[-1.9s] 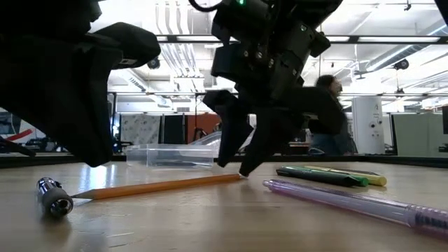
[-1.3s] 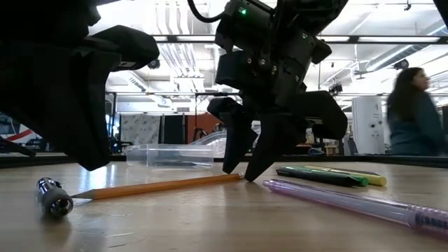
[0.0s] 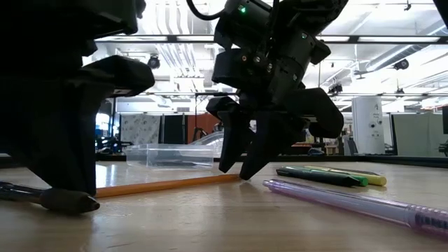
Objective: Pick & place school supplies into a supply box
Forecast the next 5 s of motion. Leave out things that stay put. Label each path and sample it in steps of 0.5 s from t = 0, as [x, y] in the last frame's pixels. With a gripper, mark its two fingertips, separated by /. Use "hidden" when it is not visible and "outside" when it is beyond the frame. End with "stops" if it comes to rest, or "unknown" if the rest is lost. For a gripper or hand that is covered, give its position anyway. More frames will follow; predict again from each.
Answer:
orange pencil: [158, 186] [152, 186] [138, 187] [147, 186] [191, 189] [226, 191] [238, 191] [214, 188] [189, 185] [179, 184] [179, 184]
robot's left gripper: [88, 191]/[88, 191] [88, 186]/[88, 186] [96, 193]/[96, 193] [151, 175]/[151, 175] [209, 171]/[209, 172] [217, 119]/[217, 119] [196, 80]/[196, 80] [206, 97]/[206, 97] [106, 130]/[106, 130] [102, 151]/[102, 151] [103, 180]/[103, 180]
robot's right gripper: [242, 178]/[224, 172] [242, 178]/[224, 172] [240, 178]/[223, 171] [237, 177]/[222, 170] [260, 169]/[246, 163] [269, 173]/[249, 166] [263, 196]/[247, 190] [255, 191]/[251, 190] [252, 186]/[246, 184] stops

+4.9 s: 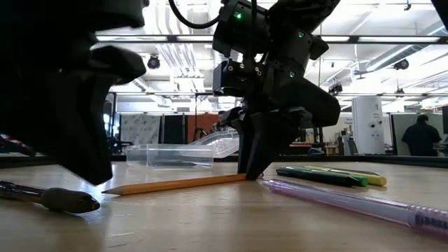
orange pencil: [179, 184] [179, 184] [186, 172] [186, 172] [193, 155] [198, 118] [190, 121] [174, 138] [164, 132] [157, 135] [150, 137]
clear plastic supply box: [182, 152] [182, 152] [182, 152] [182, 152] [182, 152] [182, 152] [179, 152] [170, 151] [165, 150] stops
robot's left gripper: [104, 176]/[104, 176] [116, 179]/[116, 179] [122, 190]/[122, 190] [120, 193]/[120, 193] [130, 182]/[130, 182] [126, 62]/[126, 62] [91, 43]/[91, 43] [115, 12]/[115, 12] outside outside outside
robot's right gripper: [250, 185]/[243, 183] [250, 185]/[243, 183] [249, 184]/[242, 182] [247, 181]/[243, 180] [263, 176]/[263, 176] [236, 122]/[236, 122] [211, 132]/[211, 132] [194, 143]/[195, 143] [181, 108]/[181, 109] [170, 110]/[170, 110] [156, 139]/[157, 139]

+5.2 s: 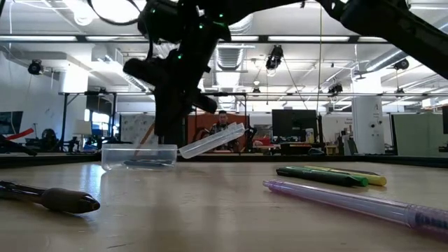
orange pencil: [147, 137] [144, 159] [143, 165] stops
black pen with rubber grip: [41, 197] [41, 197] [41, 197] [41, 197] [41, 197] [41, 197] [41, 197] [46, 195] [58, 192] [67, 184] [76, 144]
robot's left gripper: outside outside outside [63, 13]/[63, 13] [67, 46]/[67, 46] [67, 74]/[67, 74] [105, 15]/[105, 15] [62, 112]/[44, 107] [64, 162]/[15, 166] [28, 209]/[21, 210] [93, 114]/[93, 113]
robot's right gripper: [158, 136]/[158, 136] [150, 131]/[160, 137] [208, 105]/[214, 112] [278, 120]/[273, 122] [335, 131]/[345, 132] [381, 146]/[389, 145] [391, 147]/[398, 146] [402, 148]/[407, 146] [403, 150]/[408, 148] [401, 150]/[405, 148] [392, 150]/[398, 147]

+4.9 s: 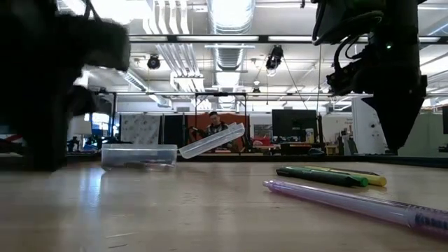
black pen with rubber grip: [62, 163] [134, 70] [147, 146] [149, 162] stops
dark green pen: [318, 176] [318, 176] [318, 176] [318, 176] [305, 177] [292, 178] stops
bright green pen: [326, 175] [326, 175] [326, 175] [326, 175] [313, 174] [298, 174] stops
yellow pen: [345, 175] [345, 175] [345, 175] [345, 175] [330, 175] [318, 175] stops
black marker: [348, 173] [348, 173] [348, 173] [348, 173] [348, 173] [346, 174] [268, 102] [183, 90] [124, 157] [133, 165] [133, 165]
robot's left gripper: [56, 158]/[55, 158] [141, 71]/[141, 71] [142, 131]/[148, 125] [166, 71]/[172, 63] [160, 76]/[166, 69] [154, 73]/[160, 66] [141, 59]/[146, 49] [127, 29]/[131, 18] outside [113, 12]/outside [179, 25]/[174, 16]
robot's right gripper: [394, 150]/[400, 147] [375, 149]/[387, 145] [375, 149]/[387, 146] [386, 162]/[398, 163] [349, 180]/[367, 181] [331, 182]/[337, 180] [254, 104]/[254, 104] [179, 84]/[180, 86] [160, 126]/[173, 134] [214, 68]/[224, 73] [300, 54]/[307, 59]

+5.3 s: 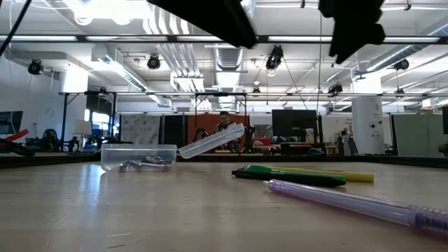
translucent pink pen: [359, 204] [359, 204] [364, 200] [370, 196] [375, 193] [302, 191] [184, 91] [145, 151] [141, 172] [141, 172] [133, 173]
robot's left gripper: [250, 41]/[242, 38] [342, 92]/[332, 92] [277, 223]/[264, 229] [337, 134]/[334, 137] [364, 168]/[351, 174] outside [163, 82]/[162, 82] [133, 93]/[133, 93] [128, 95]/[126, 93] [139, 152]/[139, 154] [114, 200]/[113, 202]
robot's right gripper: [331, 57]/[336, 63] [353, 83]/[357, 87] [354, 84]/[358, 88] [352, 85]/[358, 89] [353, 86]/[359, 90] [353, 87]/[359, 90] [348, 86]/[354, 89] [338, 83]/[344, 86] [330, 90]/[331, 93] [309, 113]/[309, 113] [299, 103]/[301, 104]

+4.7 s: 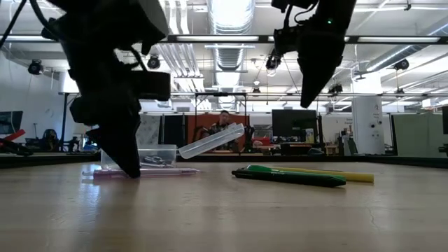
translucent pink pen: [141, 172] [128, 174] [130, 167] [149, 169] [149, 169] [148, 169] [146, 169] [144, 169] [142, 169] [133, 172] [127, 174]
robot's left gripper: [136, 173]/[136, 177] [93, 210]/[93, 210] [124, 94]/[124, 94] [165, 103]/[165, 103] [171, 160]/[168, 163] [164, 167]/[161, 173] [164, 161]/[163, 167] [154, 170]/[152, 176] [146, 177]/[145, 181] [132, 184]/[129, 186] [109, 212]/[109, 213]
robot's right gripper: [304, 108]/[305, 109] [300, 103]/[302, 104] [298, 104]/[301, 104] [302, 105]/[305, 105] [306, 112]/[309, 111] [306, 112]/[309, 112] [307, 114]/[311, 114] [311, 118]/[315, 117] stops

